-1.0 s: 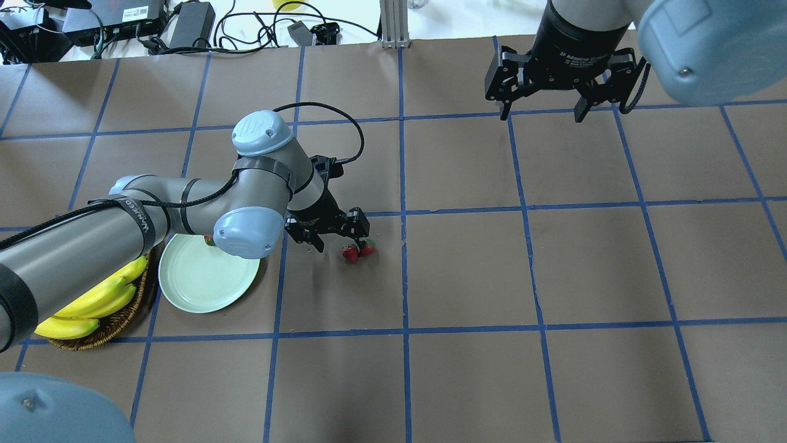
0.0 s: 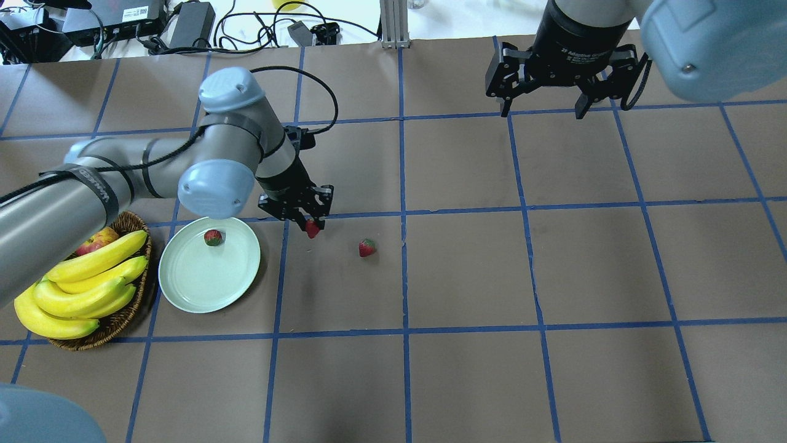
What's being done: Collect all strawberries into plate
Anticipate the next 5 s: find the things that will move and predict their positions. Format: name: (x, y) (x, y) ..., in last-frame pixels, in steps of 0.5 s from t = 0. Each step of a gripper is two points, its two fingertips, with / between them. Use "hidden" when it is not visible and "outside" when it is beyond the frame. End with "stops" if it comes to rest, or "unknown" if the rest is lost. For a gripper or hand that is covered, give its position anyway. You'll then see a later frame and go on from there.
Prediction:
red strawberry: (312, 228) (219, 230) (203, 255) (201, 273) stops
red strawberry: (366, 247) (366, 247) (366, 247) (366, 247) (366, 247) (366, 247) (366, 247) (366, 248) (365, 248) (362, 243) (304, 203)
robot's left gripper: (311, 229)/(326, 227) (214, 223)/(229, 222) (197, 256)/(212, 254) (187, 255)/(212, 252) (204, 224)/(248, 215) (290, 212)/(333, 201) (333, 227)/(375, 220) (342, 244)/(382, 238) (353, 256)/(379, 251) (357, 243)/(372, 240) (299, 208)/(315, 204)
robot's right gripper: (506, 110)/(575, 112) (508, 95)/(579, 98) (511, 94)/(583, 96) (505, 101)/(577, 103) (498, 105)/(569, 106) stops

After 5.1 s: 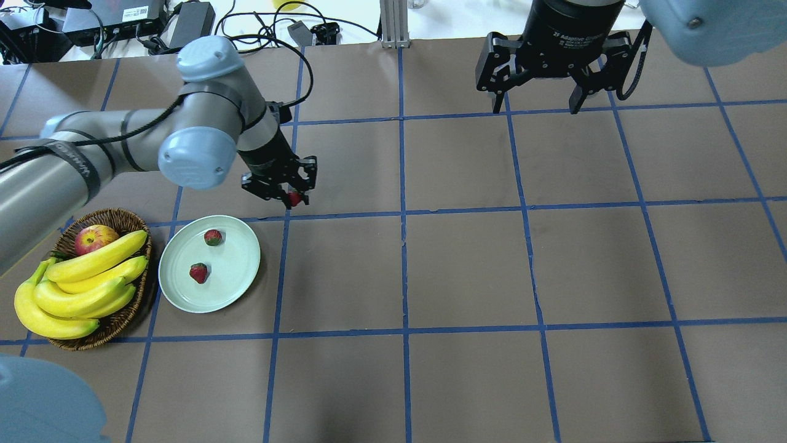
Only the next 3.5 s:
red strawberry: (293, 196) (218, 219) (237, 254) (244, 260) stops
robot's left gripper: (281, 203)/(296, 200) (211, 224)/(227, 221) (198, 231)/(231, 224) (150, 169)/(204, 154) (109, 131)/(172, 112) (111, 132)/(178, 114) (117, 136)/(185, 121) (123, 142)/(190, 126)

